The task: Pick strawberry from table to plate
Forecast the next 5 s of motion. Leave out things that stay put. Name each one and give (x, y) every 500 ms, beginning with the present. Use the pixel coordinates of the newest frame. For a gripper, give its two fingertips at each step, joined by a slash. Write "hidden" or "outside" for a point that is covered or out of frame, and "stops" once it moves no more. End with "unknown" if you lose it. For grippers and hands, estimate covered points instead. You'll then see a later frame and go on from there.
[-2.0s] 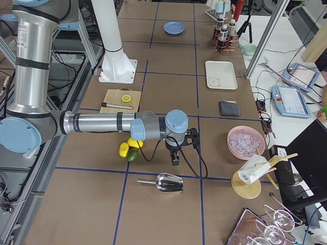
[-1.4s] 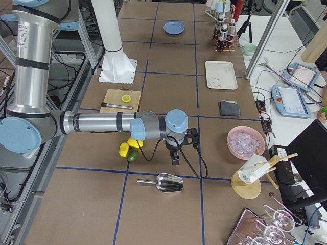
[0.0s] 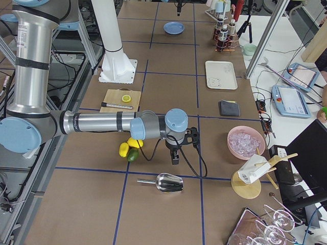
blue plate: (174, 28) (174, 28) (174, 28) (175, 29) (176, 30) (176, 40) (174, 59) (172, 68) (171, 72) stops
robot's left gripper: (179, 13)/(178, 16) (176, 20)/(174, 23) (175, 22)/(173, 25) (174, 24)/(173, 25) (175, 25)/(175, 25) (177, 35)/(177, 35) (171, 57)/(171, 57) (169, 65)/(169, 65) (169, 66)/(169, 66) (171, 63)/(171, 65) (178, 49)/(179, 50)
robot's right gripper: (172, 144)/(174, 161) (172, 144)/(174, 161) (172, 144)/(174, 161) (172, 144)/(174, 161) (172, 143)/(174, 160) (172, 142)/(175, 159) (172, 141)/(175, 157) (172, 140)/(175, 157) (172, 140)/(174, 156) (172, 136)/(175, 153) (173, 126)/(173, 140)

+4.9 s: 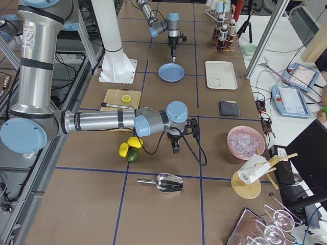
small red strawberry: hidden hidden (171, 138) (171, 138) (172, 133) (175, 110) (174, 85) (172, 73) stops
robot's left gripper: (176, 53)/(177, 55) (179, 45)/(179, 46) stops
robot's right gripper: (174, 128)/(174, 143) (169, 129)/(169, 141) (168, 133)/(168, 144) (170, 134)/(170, 143) (171, 134)/(171, 139) (174, 111)/(174, 115) (173, 83)/(172, 87) (170, 71)/(170, 74) stops

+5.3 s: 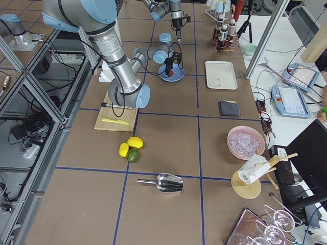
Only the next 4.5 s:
robot's left gripper: (179, 43)/(179, 45) (180, 41)/(179, 43) (182, 25)/(180, 28) (186, 8)/(183, 11) outside outside outside stops
robot's right gripper: (171, 69)/(169, 76) (171, 66)/(169, 74) (174, 80)/(173, 90) (178, 103)/(179, 116) (177, 128)/(180, 143) (174, 140)/(178, 156) stops

